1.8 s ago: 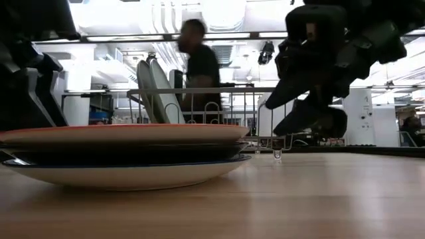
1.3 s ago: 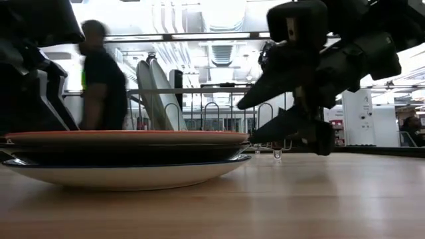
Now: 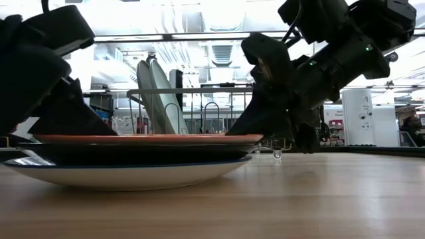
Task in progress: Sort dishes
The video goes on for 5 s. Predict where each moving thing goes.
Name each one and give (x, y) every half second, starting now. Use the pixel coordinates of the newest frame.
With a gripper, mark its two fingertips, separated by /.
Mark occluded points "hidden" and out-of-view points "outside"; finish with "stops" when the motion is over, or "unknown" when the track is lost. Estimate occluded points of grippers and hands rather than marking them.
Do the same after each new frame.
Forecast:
orange patterned plate: (147, 141) (148, 136) (149, 130) (151, 122) (157, 119) (149, 134) (146, 137) (156, 137) (168, 137) (177, 138) (172, 135)
dark red and black plate: (136, 155) (142, 155) (145, 155) (143, 155) (143, 155) (144, 156) (145, 156) (151, 156) (159, 155) (167, 155) (164, 155)
white plate with blue rim: (127, 172) (137, 174) (143, 175) (143, 175) (143, 175) (143, 175) (143, 175) (144, 175) (145, 175) (151, 173) (156, 172)
robot's left gripper: (116, 138)/(119, 143) (123, 101)/(128, 101) (113, 84)/(119, 75) (95, 97)/(104, 82) (98, 115)/(102, 98) (104, 103)/(104, 81) (112, 116)/(109, 96) (114, 159)/(112, 168) (118, 169)/(122, 179) (127, 164)/(134, 173) (137, 144)/(147, 151)
robot's right gripper: (232, 144)/(233, 145) (222, 133)/(222, 133) (208, 115)/(208, 115) (192, 91)/(192, 91) (188, 83)/(188, 83) (183, 72)/(183, 72) (226, 114)/(226, 114) (250, 123)/(250, 124) (246, 122)/(252, 134) (239, 140)/(245, 151) (225, 143)/(228, 146)

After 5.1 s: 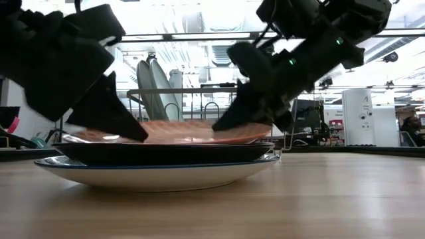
orange patterned plate: (171, 134) (159, 126) (158, 117) (156, 111) (155, 105) (153, 99) (157, 82) (171, 48) (200, 25) (224, 22) (220, 42)
dark red and black plate: (163, 155) (155, 155) stops
robot's left gripper: (137, 135)/(146, 141) (134, 78)/(148, 71) (108, 61)/(120, 40) (105, 88)/(111, 61) (117, 94)/(121, 69) (135, 82)/(138, 76) (143, 51)/(143, 50) outside outside outside outside
robot's right gripper: (221, 137)/(223, 138) (212, 124)/(213, 125) (206, 102)/(206, 102) (201, 89)/(201, 89) (196, 76)/(197, 76) (195, 72)/(196, 72) (211, 58)/(214, 66) (217, 40)/(215, 48) (236, 21)/(236, 22) (246, 5)/(245, 5) (229, 38)/(228, 38)

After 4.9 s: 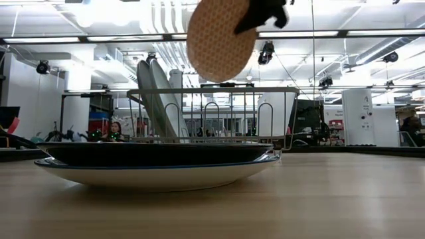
orange patterned plate: (222, 36) (212, 67) (204, 91) (201, 106) (195, 114) (189, 115) stops
robot's left gripper: outside outside (108, 1)/outside (103, 6)/(106, 3) (101, 8)/(104, 5) (100, 10)/(104, 7) (102, 15)/(104, 10) (108, 27)/(108, 22) (110, 61)/(103, 62) (86, 89)/(59, 92) (79, 131)/(52, 142)
robot's right gripper: (232, 31)/(232, 31) (214, 61)/(214, 61) (206, 75)/(206, 75) (203, 92)/(202, 92) (202, 95)/(196, 90) (193, 86)/(188, 81) (209, 72)/(207, 68) (243, 55)/(244, 56) (276, 69)/(277, 70) (289, 112)/(290, 113) (259, 132)/(270, 145)

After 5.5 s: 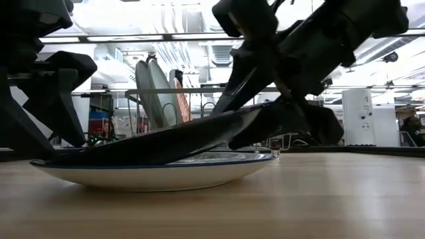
dark red and black plate: (158, 141) (164, 115) (238, 0) (249, 8) (234, 44) (219, 74) (212, 78) (209, 90) (206, 103) (204, 110) (201, 112)
white plate with blue rim: (153, 171) (126, 171) stops
robot's left gripper: (77, 150)/(48, 163) (95, 111)/(72, 119) outside outside outside outside stops
robot's right gripper: (212, 123)/(231, 143) (215, 103)/(217, 105) (259, 4)/(259, 5) outside (235, 38)/(235, 38) (220, 55)/(220, 54) (213, 55)/(213, 54) (209, 68)/(208, 68) (206, 81)/(206, 81) (203, 93)/(202, 92) (198, 88)/(194, 85)

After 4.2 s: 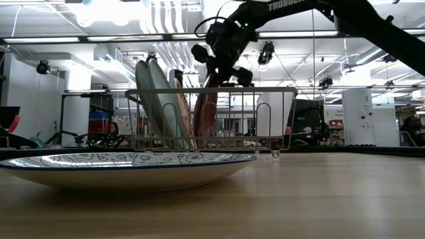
dark red and black plate: (206, 110) (203, 111) (199, 113) (196, 114) (196, 114) (196, 114) (196, 114) (196, 114) (196, 114) (196, 114) hidden
white plate with blue rim: (126, 171) (126, 171) (126, 171) (126, 171) (126, 171) (126, 171) (126, 171) (126, 171) (126, 171) (119, 163) (138, 144)
robot's left gripper: outside outside outside outside outside outside (86, 71)/(71, 73) (28, 105)/(24, 105) (31, 133)/(31, 133) (30, 158)/(30, 158) (31, 156)/(31, 156)
robot's right gripper: (205, 88)/(204, 88) (203, 93)/(200, 91) (198, 88)/(193, 85) (198, 87)/(191, 82) (212, 90)/(206, 85) (242, 42)/(244, 44) (258, 19)/(259, 23) (263, 57)/(269, 71) (279, 121)/(298, 141) (221, 149)/(247, 176) (187, 149)/(198, 161)

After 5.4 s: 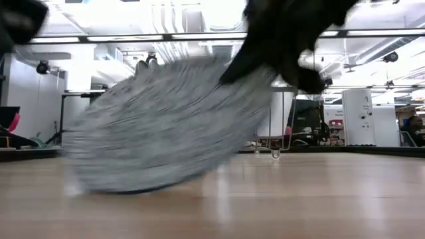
white plate with blue rim: (169, 125) (189, 100) (209, 75) (228, 50) (225, 67) (221, 84) (217, 98) (216, 109) (215, 115) stops
robot's left gripper: (4, 67)/(4, 67) outside outside outside outside outside outside outside outside outside outside
robot's right gripper: (223, 89)/(223, 89) outside outside (230, 29)/(230, 29) (224, 61)/(224, 61) (219, 61)/(219, 61) (214, 74)/(214, 74) (215, 89)/(214, 88) (206, 91)/(199, 87) (218, 91)/(207, 84) (233, 61)/(223, 54)

